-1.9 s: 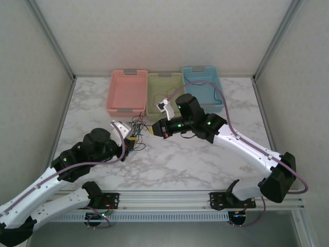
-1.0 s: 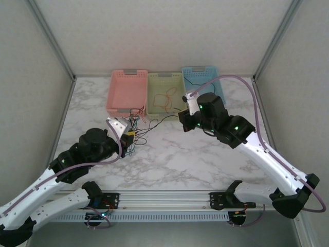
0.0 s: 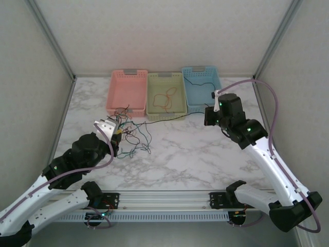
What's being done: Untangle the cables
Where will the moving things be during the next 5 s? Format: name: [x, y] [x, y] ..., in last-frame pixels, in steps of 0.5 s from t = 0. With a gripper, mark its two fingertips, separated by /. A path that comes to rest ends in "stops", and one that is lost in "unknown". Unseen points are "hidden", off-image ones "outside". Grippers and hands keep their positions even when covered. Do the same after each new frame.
black cable: [133, 129] [149, 130] [146, 129] [159, 136] [164, 138] [166, 138] [167, 137] [167, 137] [151, 129] [135, 122] [110, 111]
long black cable: [154, 121] [157, 119] [157, 119] [165, 126] [167, 128] [167, 128] [167, 128] [167, 128] [162, 135] [159, 138] [160, 138]
orange cable: [123, 120] [124, 119] [123, 118] [137, 131] [141, 135] [140, 135] [140, 136] [139, 136] [131, 144] [126, 147] [127, 146]
teal cable: [135, 151] [142, 157] stops
dark green cable: [135, 131] [142, 122] [142, 122] [153, 129] [156, 131] [157, 131] [157, 131] [156, 132] [150, 138] [144, 142] [144, 141]
robot's left gripper: [117, 129]/[118, 129] [118, 128]/[119, 129] [116, 128]/[117, 128] [111, 127]/[120, 130] [118, 128]/[128, 132] [152, 134]/[160, 138] [154, 129]/[161, 131] [155, 130]/[158, 131] [144, 124]/[144, 124] [108, 110]/[108, 110] [78, 93]/[78, 93]
robot's right gripper: [209, 110]/[209, 110] [223, 108]/[223, 108] [222, 107]/[222, 107] [221, 109]/[221, 109] [218, 113]/[218, 113] [216, 113]/[216, 113] [216, 113]/[216, 113] [217, 113]/[217, 113] [218, 116]/[218, 116] [221, 122]/[222, 122] [222, 123]/[222, 123]

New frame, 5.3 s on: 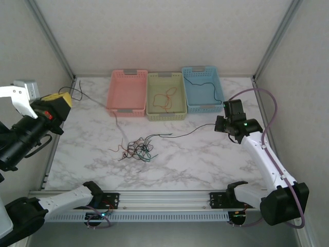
black cable: [88, 99] [105, 111] [127, 106] [162, 72] [193, 62] [193, 55] [194, 40] [204, 54] [205, 50] [207, 45] [206, 53]
robot's left gripper: [68, 92]/[68, 92] [95, 101]/[95, 102] [120, 104]/[120, 104] [154, 53]/[154, 53] [185, 30]/[185, 30] [192, 23]/[192, 23] [194, 7]/[194, 7] [204, 23]/[204, 23] [208, 27]/[208, 27] [209, 22]/[209, 22] [207, 12]/[207, 12]
robot's right gripper: [223, 123]/[223, 123] [218, 126]/[219, 126] [216, 125]/[216, 125] [215, 128]/[216, 128] [214, 129]/[214, 129] [214, 129]/[214, 129] stops

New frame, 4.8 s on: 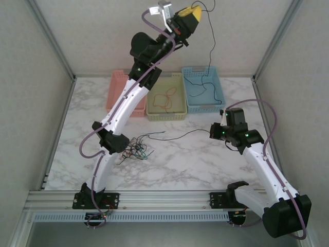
black cable: [208, 45] [205, 64] [208, 60] [199, 65] [191, 70] [176, 98] [174, 100] [185, 77] [197, 54] [204, 45] [205, 57]
robot's left gripper: [206, 10]/[206, 10] [210, 27]/[210, 27] [212, 23]/[212, 24] [213, 25]/[213, 25] [188, 49]/[188, 49] [177, 66]/[177, 66] [176, 72]/[176, 72] [150, 72]/[168, 84] [104, 101]/[127, 108] [90, 124]/[113, 129] [89, 131]/[111, 135]
robot's right gripper: [212, 130]/[212, 130] [212, 130]/[212, 130] [212, 131]/[212, 131] [212, 132]/[212, 132] [205, 124]/[218, 127] [183, 103]/[194, 97] [173, 94]/[180, 89] [188, 73]/[189, 73] [204, 34]/[205, 34] [220, 27]/[220, 27] [227, 27]/[227, 27]

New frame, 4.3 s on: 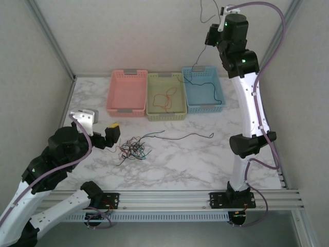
black cable: [204, 40] [205, 52] [206, 65] [207, 77] [205, 92] [204, 94] stops
robot's left gripper: [94, 117]/[117, 123] [89, 129]/[112, 133] [87, 133]/[109, 136] [86, 134]/[109, 137] [86, 134]/[109, 138] [95, 137]/[116, 136] [106, 151]/[122, 147] [102, 151]/[117, 143] [105, 153]/[113, 146] [108, 150]/[111, 147] [107, 144]/[107, 144]
robot's right gripper: [216, 27]/[216, 27] [221, 27]/[222, 27] [229, 31]/[229, 32] [216, 60]/[216, 60] [206, 79]/[216, 81] [182, 100]/[189, 100] [163, 134]/[172, 132] [160, 136]/[169, 133] [161, 135]/[170, 133] [162, 136]/[171, 134] [165, 136]/[175, 132]

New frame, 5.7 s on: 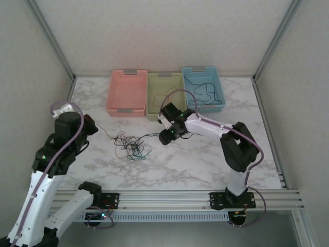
long black cable: [157, 141] [162, 137] [172, 135] [176, 135] [173, 140] [172, 141] [172, 141] [172, 141] [173, 139] stops
orange cable: [116, 141] [100, 112] [78, 99] [64, 100] [89, 107] [108, 107] [113, 109] [121, 105] [135, 75] [141, 69] [152, 60]
dark green cable: [143, 142] [147, 130] [157, 124] [161, 124] [159, 132] [159, 134] stops
robot's left gripper: [88, 118]/[88, 118] [68, 83]/[68, 83] outside outside [27, 67]/[27, 67] [73, 65]/[73, 65] [82, 71]/[82, 71] [73, 82]/[90, 76] [100, 124]/[115, 121] [135, 137]/[150, 141] [138, 138]/[154, 144]
robot's right gripper: [164, 141]/[173, 136] [172, 139]/[172, 139] [187, 133]/[187, 133] [192, 133]/[192, 133] [175, 131]/[185, 126] [131, 132]/[137, 119] [111, 116]/[114, 105] [113, 99]/[113, 99] [144, 59]/[144, 59] [148, 51]/[148, 50] [154, 45]/[154, 45]

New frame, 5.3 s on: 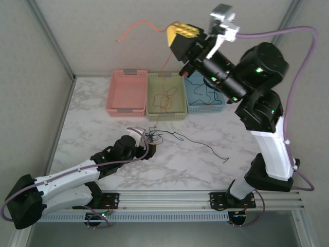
long black cable: [175, 140] [176, 145] [175, 149] stops
orange cable: [157, 56] [174, 60] [167, 60] [155, 75] [139, 100] [152, 88] [160, 79] [164, 92] [165, 100] [166, 103] [166, 103]
dark green cable: [162, 135] [161, 142] [159, 145] [159, 147] [159, 151] stops
robot's left gripper: [139, 139]/[154, 144] [154, 122]/[167, 132] [158, 125]/[158, 125] [139, 106]/[140, 106] [140, 80]/[140, 80] [153, 70]/[153, 70] [173, 57]/[173, 57] [178, 70]/[178, 70] [166, 76]/[176, 78] [154, 72]/[167, 74] [114, 103]/[129, 103]
robot's right gripper: [170, 28]/[170, 28] [184, 27]/[184, 27] [179, 35]/[179, 35] [180, 54]/[180, 54] [160, 102]/[161, 101] [163, 87]/[164, 87] [173, 72]/[173, 72] [174, 79]/[174, 79] [171, 88]/[180, 88] [173, 90]/[185, 89] [176, 123]/[185, 121]

